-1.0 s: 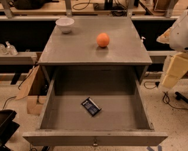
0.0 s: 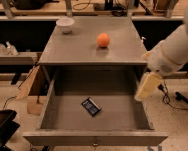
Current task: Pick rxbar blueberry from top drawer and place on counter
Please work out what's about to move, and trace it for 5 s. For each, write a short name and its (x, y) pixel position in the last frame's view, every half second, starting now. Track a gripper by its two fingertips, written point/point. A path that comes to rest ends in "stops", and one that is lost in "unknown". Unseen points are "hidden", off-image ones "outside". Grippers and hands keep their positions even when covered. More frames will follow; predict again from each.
robot gripper with yellow fingers: (138, 98)/(142, 57) (118, 95)/(128, 61) (109, 92)/(121, 63) (101, 105)/(114, 75) (92, 117)/(104, 88) (86, 118)/(98, 92) (84, 120)/(96, 96) (83, 122)/(95, 99) (82, 122)/(94, 99) (84, 118)/(93, 102) (85, 114)/(92, 103)

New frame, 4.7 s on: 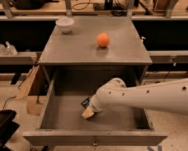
dark blue rxbar blueberry snack bar: (91, 107) (91, 105) (90, 102) (87, 93) (79, 71) (71, 49) (58, 37) (52, 33) (62, 39) (60, 41) (60, 45)
robot gripper with yellow fingers: (84, 117)/(92, 103) (86, 113)/(91, 102) (87, 108)/(91, 101) (86, 98)/(88, 93) (77, 76)/(79, 71) (69, 54)/(71, 49) (56, 42)/(58, 36) (49, 38)/(52, 33) (60, 42)/(62, 39) (58, 44)/(60, 40) (56, 46)/(61, 38)

